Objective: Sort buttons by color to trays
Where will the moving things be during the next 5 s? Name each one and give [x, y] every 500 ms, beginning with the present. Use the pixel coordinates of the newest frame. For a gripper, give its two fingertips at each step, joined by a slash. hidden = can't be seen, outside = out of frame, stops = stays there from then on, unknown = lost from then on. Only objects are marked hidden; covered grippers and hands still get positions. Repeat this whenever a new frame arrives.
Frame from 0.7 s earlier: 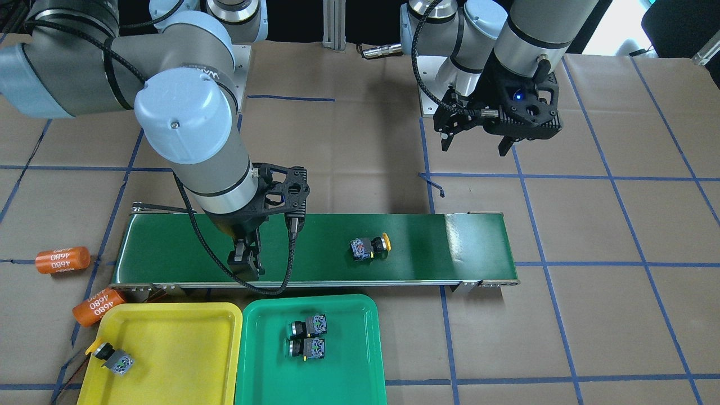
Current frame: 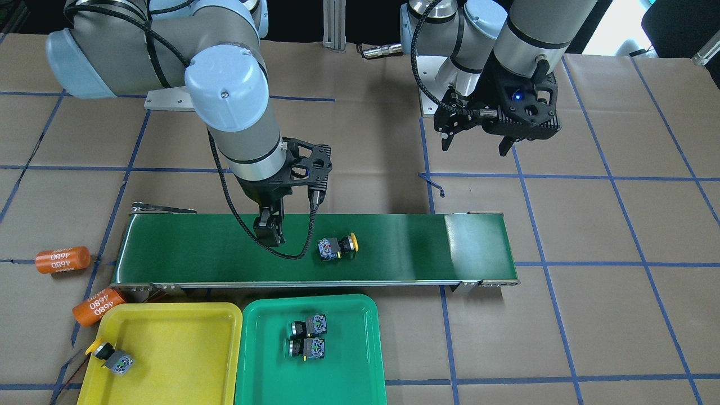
yellow-capped push button: [338, 246] [314, 246] [290, 247] [265, 248] [239, 250] [213, 257] [192, 286] [174, 332] [160, 369] stops
robot's right gripper: [286, 196]/[279, 240] [304, 217]/[301, 256] [288, 227]/[291, 263] [260, 232]/[259, 270] [237, 241]/[235, 270] [214, 253]/[213, 270] [170, 282]/[166, 301] [144, 348]/[137, 371] [156, 345]/[143, 386] [156, 287]/[130, 337] [179, 209]/[135, 246]

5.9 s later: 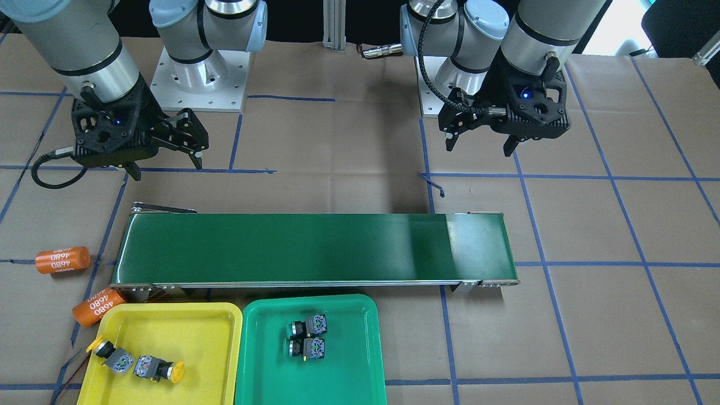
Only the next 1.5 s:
robot's right gripper: [198, 166]/[142, 175] [197, 142]/[142, 142] [205, 131]/[150, 126] [199, 131]/[142, 129]

